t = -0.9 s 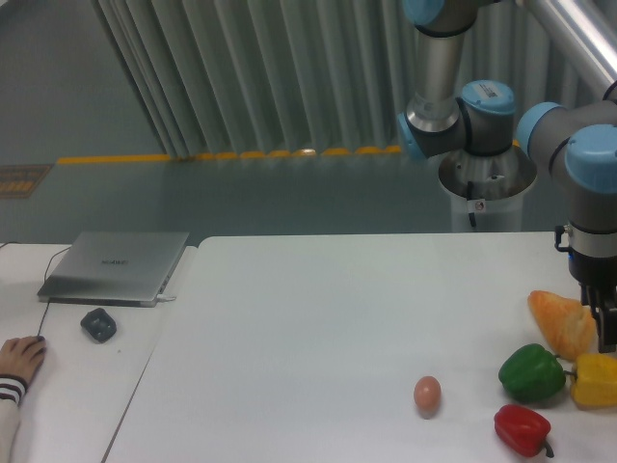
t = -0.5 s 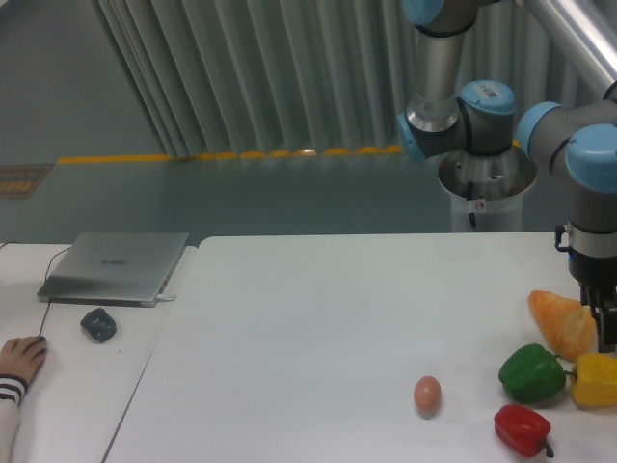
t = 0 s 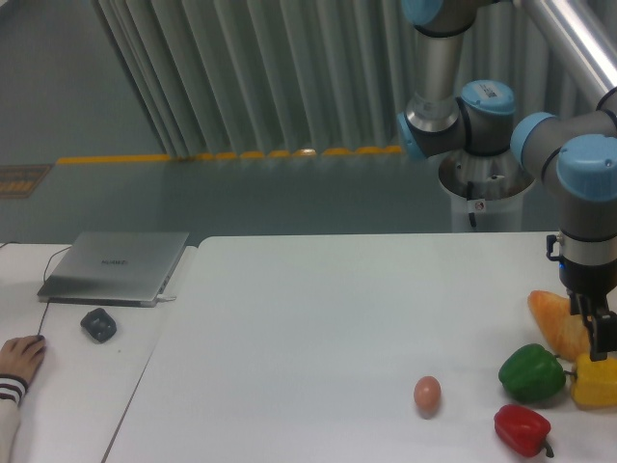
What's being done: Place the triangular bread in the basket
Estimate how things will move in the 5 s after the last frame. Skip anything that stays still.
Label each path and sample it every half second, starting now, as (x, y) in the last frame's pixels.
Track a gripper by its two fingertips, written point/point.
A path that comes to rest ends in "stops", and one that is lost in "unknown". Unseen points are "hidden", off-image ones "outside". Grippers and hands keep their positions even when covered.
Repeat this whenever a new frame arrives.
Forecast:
gripper: (599, 359)/(576, 317) (596, 361)/(567, 321) (591, 366)/(552, 328) (597, 359)/(561, 320) (602, 346)/(577, 303) (596, 343)/(578, 299) (587, 337)/(576, 291) stops

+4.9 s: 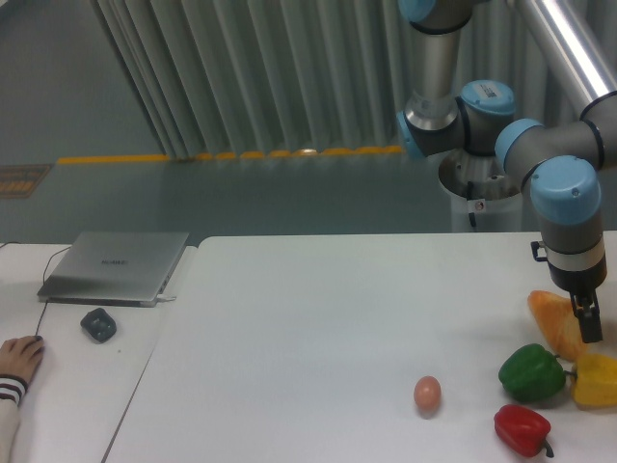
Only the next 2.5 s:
gripper: (591, 338)/(578, 293) (584, 339)/(573, 293) (577, 338)/(570, 291) (578, 338)/(570, 291) (582, 338)/(574, 291) (591, 340)/(579, 294)

